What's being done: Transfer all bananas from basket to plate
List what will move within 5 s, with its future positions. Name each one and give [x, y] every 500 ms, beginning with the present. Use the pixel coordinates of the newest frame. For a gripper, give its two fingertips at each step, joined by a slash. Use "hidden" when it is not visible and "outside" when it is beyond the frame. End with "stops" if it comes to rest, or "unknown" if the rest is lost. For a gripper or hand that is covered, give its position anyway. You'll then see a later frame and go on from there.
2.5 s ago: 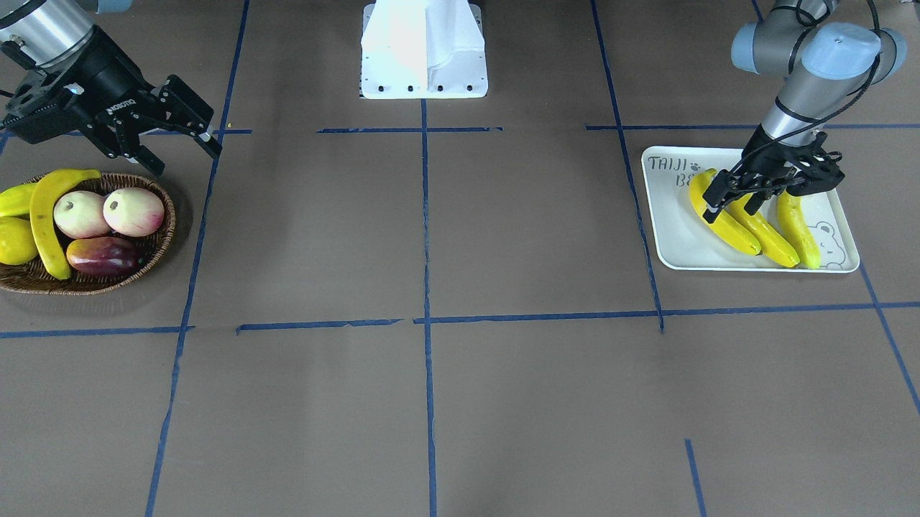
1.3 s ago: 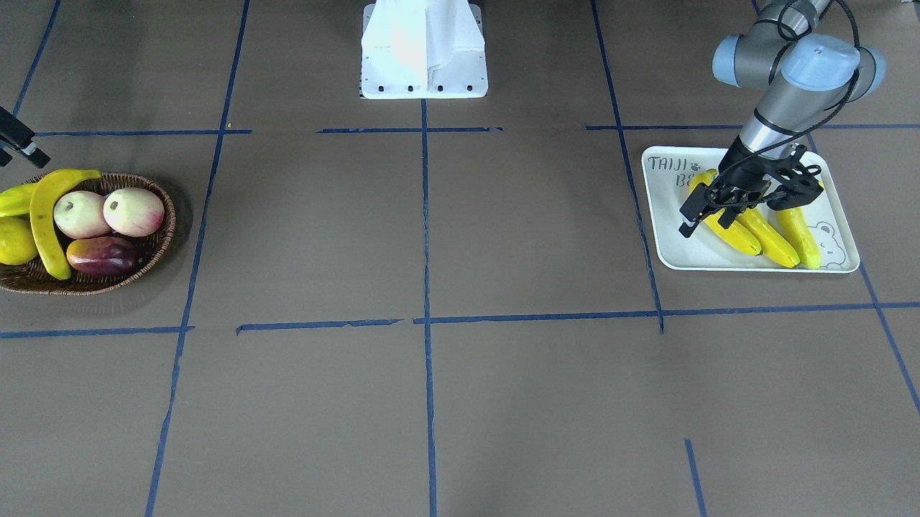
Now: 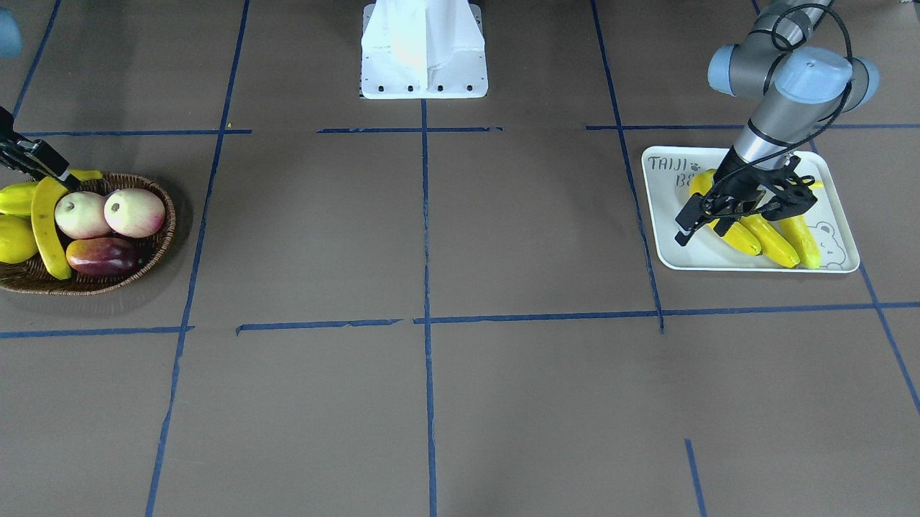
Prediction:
yellow banana: [49, 217] [70, 230] [92, 244] [113, 257] [246, 244] [360, 229] [381, 215] [401, 201] [406, 196] stops
robot's left gripper: [715, 236]/[679, 244] [716, 236]/[680, 244] [711, 233]/[675, 240] [702, 232]/[666, 238] [686, 236]/[651, 243] [640, 241]/[612, 251] [558, 231]/[540, 250] [491, 204]/[477, 231] [461, 199]/[459, 234] [430, 192]/[427, 227] [416, 200]/[411, 233]
robot's right gripper: [78, 187]/[53, 183] [66, 183]/[51, 183] [32, 195]/[17, 196] [121, 240]/[102, 244] [255, 231]/[234, 236] [361, 189]/[341, 195] [399, 160]/[380, 169] stops

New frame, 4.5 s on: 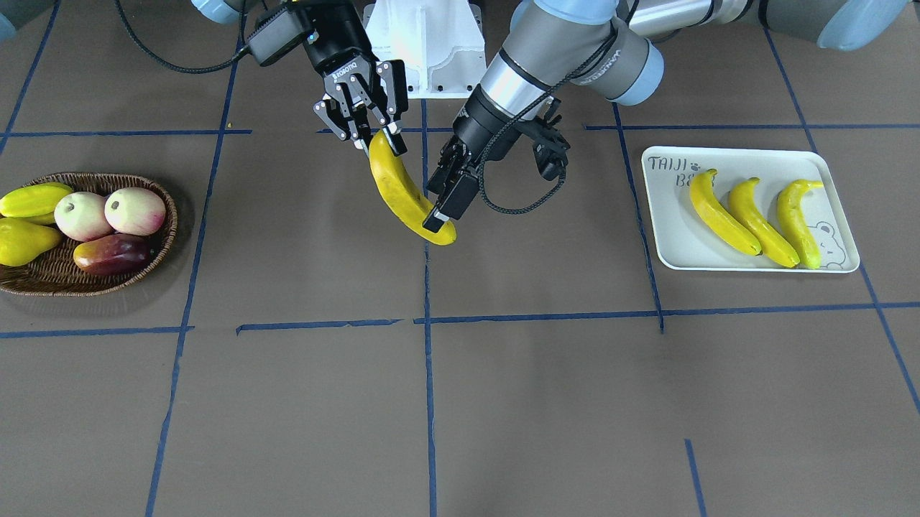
yellow banana: [405, 195] [411, 200] [416, 204] [456, 203] [533, 194] [610, 186] [660, 186] [667, 199] [673, 212] stops
robot's left gripper: [431, 193]/[429, 227] [416, 199]/[411, 233] [422, 218]/[417, 232] [431, 224]/[428, 234] [491, 223]/[486, 232] [598, 197]/[588, 200] [674, 187]/[661, 188] [687, 192]/[674, 194] [697, 199]/[668, 201] [703, 195]/[663, 195] [796, 208]/[751, 204]
robot's right gripper: [401, 156]/[381, 165] [401, 155]/[381, 164] [403, 141]/[378, 154] [411, 117]/[362, 145] [401, 110]/[347, 139] [346, 140]/[282, 160] [233, 168]/[163, 184] [195, 178]/[123, 193] [192, 179]/[119, 194] [156, 185]/[79, 198] [43, 186]/outside

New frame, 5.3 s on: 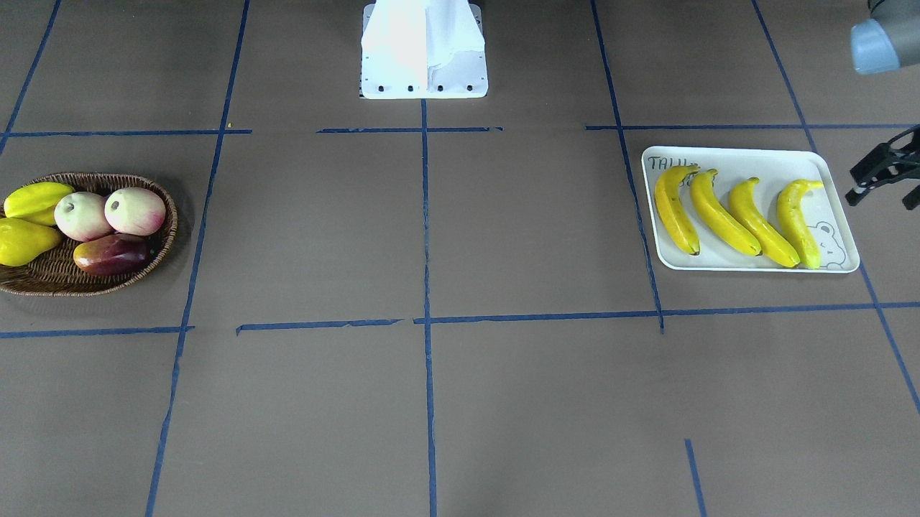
robot's left gripper: [897, 208]/[845, 204] outside outside stops

